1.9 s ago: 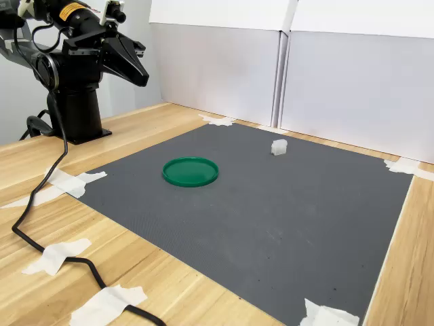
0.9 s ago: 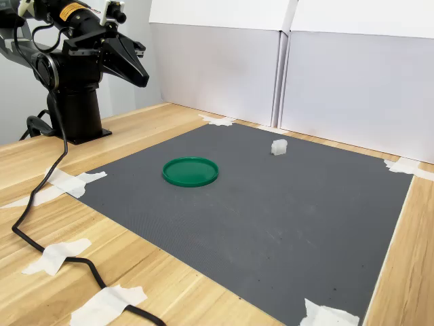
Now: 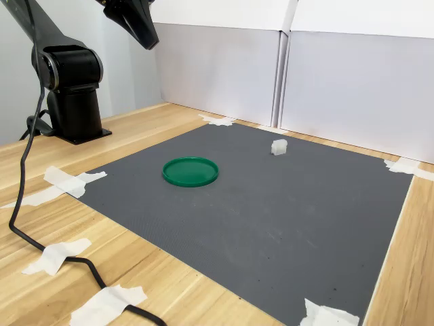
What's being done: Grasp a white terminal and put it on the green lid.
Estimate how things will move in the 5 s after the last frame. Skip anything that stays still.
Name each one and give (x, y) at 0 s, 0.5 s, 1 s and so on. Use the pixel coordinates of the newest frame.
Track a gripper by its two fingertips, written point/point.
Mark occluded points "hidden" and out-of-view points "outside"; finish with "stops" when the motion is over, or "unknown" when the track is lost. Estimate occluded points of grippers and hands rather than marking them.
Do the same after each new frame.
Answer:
black robot gripper: (153, 46)/(155, 45) (163, 35)/(167, 34) (184, 46)/(186, 45) (219, 52)/(211, 50) (253, 57)/(236, 54) (271, 72)/(250, 69) (279, 95)/(257, 90) (286, 117)/(263, 111) (289, 136)/(267, 128) (289, 146)/(268, 138) (287, 152)/(267, 144)

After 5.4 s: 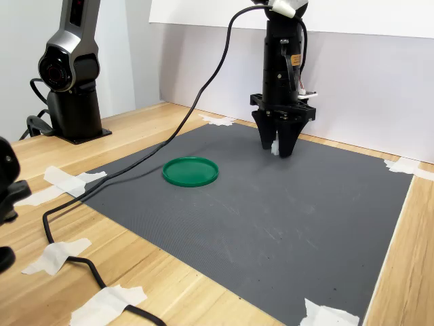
white terminal block: (279, 147) (274, 115) (262, 88) (227, 89) (211, 113) (195, 138) (190, 149) (190, 155) (187, 158) (183, 161) (182, 162)
black robot gripper: (285, 156)/(267, 149) (278, 123)/(267, 119) (264, 96)/(258, 94) (226, 97)/(223, 95) (210, 122)/(208, 119) (193, 146)/(194, 143) (187, 157)/(188, 154) (188, 164)/(189, 159) (191, 152)/(193, 148) (196, 136)/(198, 132) outside

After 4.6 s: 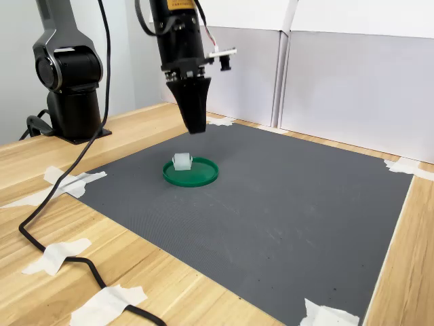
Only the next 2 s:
black robot gripper: (197, 132)/(199, 128) outside outside (148, 66)/(151, 64) (143, 81)/(146, 79)

